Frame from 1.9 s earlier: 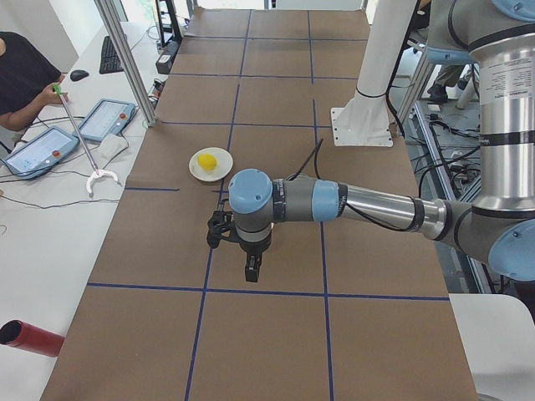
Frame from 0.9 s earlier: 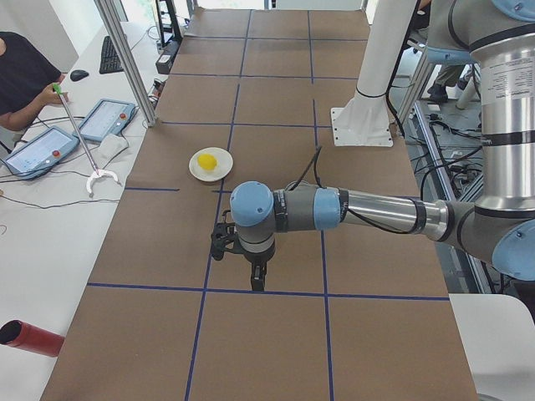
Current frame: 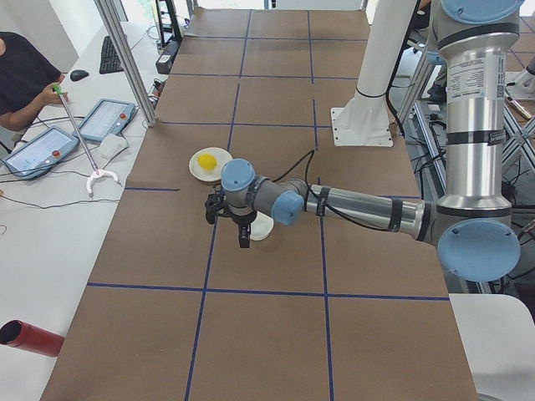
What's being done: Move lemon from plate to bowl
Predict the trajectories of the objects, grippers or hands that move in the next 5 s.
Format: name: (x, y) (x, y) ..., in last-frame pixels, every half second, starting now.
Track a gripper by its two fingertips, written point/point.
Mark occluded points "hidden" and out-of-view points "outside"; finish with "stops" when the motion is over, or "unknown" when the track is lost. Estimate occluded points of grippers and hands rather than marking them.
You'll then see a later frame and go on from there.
yellow lemon: (207, 161) (207, 161) (207, 161) (207, 161) (208, 161) (208, 161) (209, 161) (218, 171) (236, 189) (254, 208) (258, 213)
robot's left gripper: (247, 245)/(248, 220) (234, 202)/(235, 181) (221, 180)/(224, 162) (210, 168)/(215, 152) (202, 165)/(208, 150) (203, 168)/(210, 153) (206, 170)/(211, 158) (205, 168)/(210, 158) (224, 181)/(227, 168) (255, 219)/(257, 205) (257, 225)/(259, 211)

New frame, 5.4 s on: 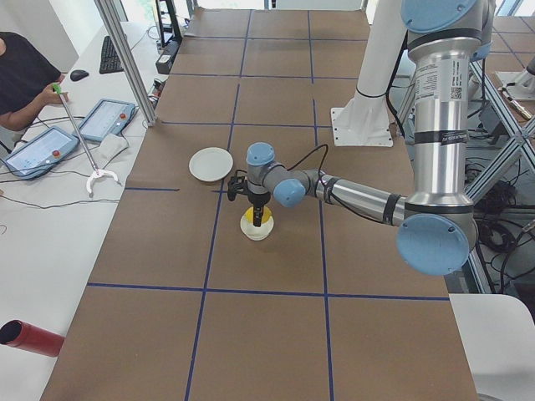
robot's left gripper: (257, 226)/(259, 212) (257, 226)/(259, 212) (257, 226)/(259, 209) (256, 224)/(259, 204) (250, 222)/(255, 201) (239, 267)/(248, 240) (245, 299)/(253, 267) (252, 299)/(258, 267) (253, 297)/(259, 265) (252, 296)/(258, 264) (251, 291)/(258, 259)

